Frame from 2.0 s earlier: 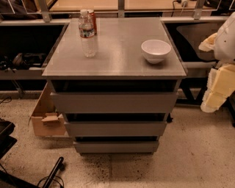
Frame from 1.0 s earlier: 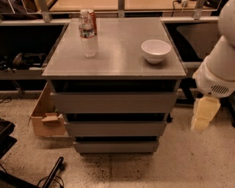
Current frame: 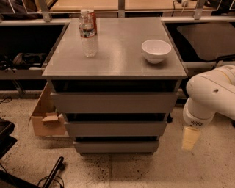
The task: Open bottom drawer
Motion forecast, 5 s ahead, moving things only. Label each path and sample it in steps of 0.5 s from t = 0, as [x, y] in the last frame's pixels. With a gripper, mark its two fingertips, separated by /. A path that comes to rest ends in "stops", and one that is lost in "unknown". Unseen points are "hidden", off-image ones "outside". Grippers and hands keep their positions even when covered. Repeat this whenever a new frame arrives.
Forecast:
robot gripper with yellow fingers: [187, 150]/[184, 146] [182, 155]/[180, 151] [178, 160]/[176, 156] [171, 168]/[169, 163] [164, 176]/[163, 171] [159, 176]/[158, 172] [153, 174]/[152, 170] [146, 172]/[146, 167] [142, 171]/[142, 166] [140, 170]/[140, 165] [140, 170]/[140, 164]

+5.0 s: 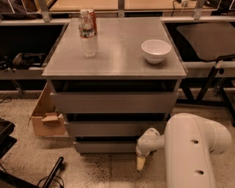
grey bottom drawer: [116, 146] [116, 146] [116, 146] [116, 147] [116, 148] [116, 152] stops
robot gripper with yellow fingers: [140, 170]/[140, 164] [139, 167]/[139, 159] [138, 167]/[138, 152] [137, 163]/[138, 148] [138, 157]/[138, 149] [138, 160]/[139, 155] [138, 159]/[139, 154] [138, 160]/[139, 154] [138, 162]/[139, 154] [139, 168]/[140, 156] [141, 175]/[141, 159]

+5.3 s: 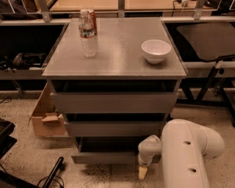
grey bottom drawer: [116, 152] [116, 156] [116, 161] [116, 162] [116, 162] [116, 162] [116, 162] [116, 162] [116, 164] stops
robot gripper with yellow fingers: [141, 179]/[142, 161] [143, 180]/[144, 168] [145, 181]/[145, 175] [145, 182]/[145, 176] [145, 182]/[145, 176] [146, 186]/[145, 174] outside outside outside [149, 187]/[148, 183] outside

